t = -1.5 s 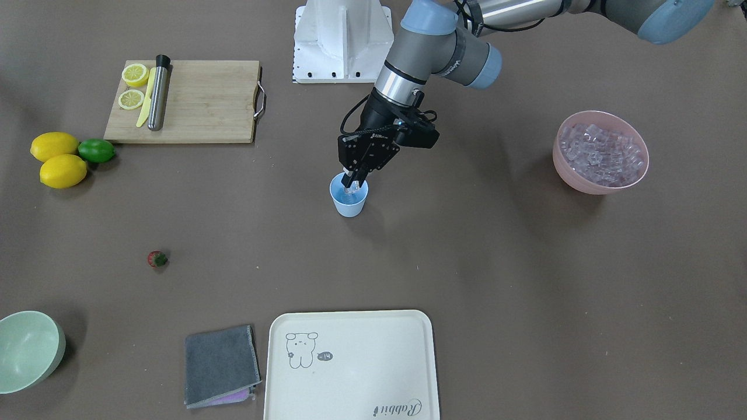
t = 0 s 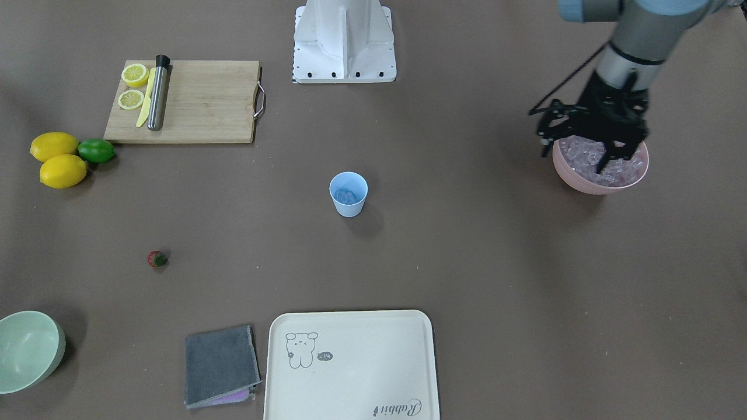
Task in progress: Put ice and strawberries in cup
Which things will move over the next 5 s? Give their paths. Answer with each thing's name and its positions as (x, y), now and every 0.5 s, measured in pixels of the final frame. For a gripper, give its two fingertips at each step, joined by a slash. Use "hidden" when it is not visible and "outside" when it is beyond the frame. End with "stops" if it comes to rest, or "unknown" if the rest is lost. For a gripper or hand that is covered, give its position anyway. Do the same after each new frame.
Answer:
small red strawberry: (158, 258) (158, 258) (158, 258) (158, 258) (158, 258) (157, 258) (155, 260) (153, 262) (193, 247) (259, 211) (320, 181)
robot's left gripper: (585, 170)/(537, 156) (732, 170)/(681, 149) (739, 167)/(693, 147) stops
robot's right gripper: outside outside (79, 218)/(26, 216) (139, 234)/(95, 232) (167, 247)/(125, 244) (186, 255)/(146, 253) (186, 256)/(153, 254) (174, 259)/(158, 258) (198, 252)/(181, 252) (281, 203)/(263, 203) (341, 176)/(324, 175)

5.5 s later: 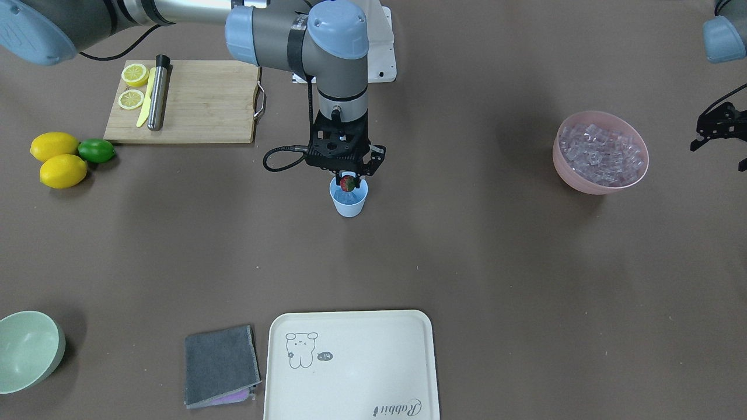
small red strawberry: (348, 183) (347, 197) (349, 199) stops
robot's right gripper: (361, 181)/(344, 179) (372, 180)/(347, 178) (359, 193)/(317, 189) (224, 204)/(178, 206) outside outside outside outside stops

